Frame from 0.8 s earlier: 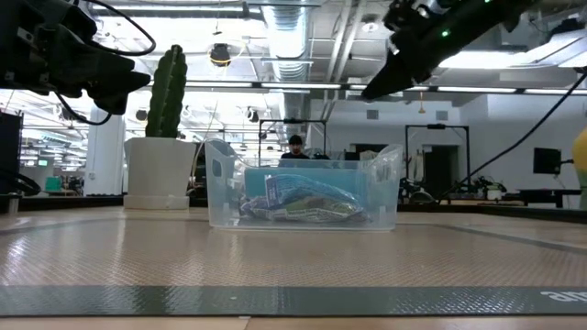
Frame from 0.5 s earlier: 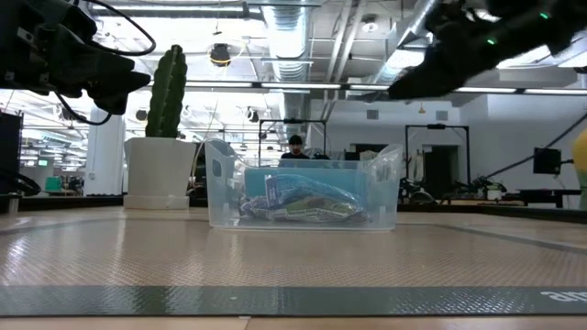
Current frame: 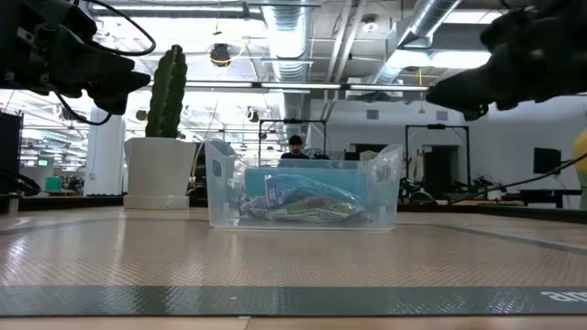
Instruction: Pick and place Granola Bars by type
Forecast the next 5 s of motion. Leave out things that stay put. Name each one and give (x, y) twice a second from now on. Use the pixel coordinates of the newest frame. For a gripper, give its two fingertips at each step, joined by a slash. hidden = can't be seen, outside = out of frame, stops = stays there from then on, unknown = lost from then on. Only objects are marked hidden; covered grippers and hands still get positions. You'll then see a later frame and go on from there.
robot's right gripper: (434, 88)/(426, 96) (485, 86)/(465, 93) (489, 81)/(470, 85) (461, 91)/(452, 99) stops

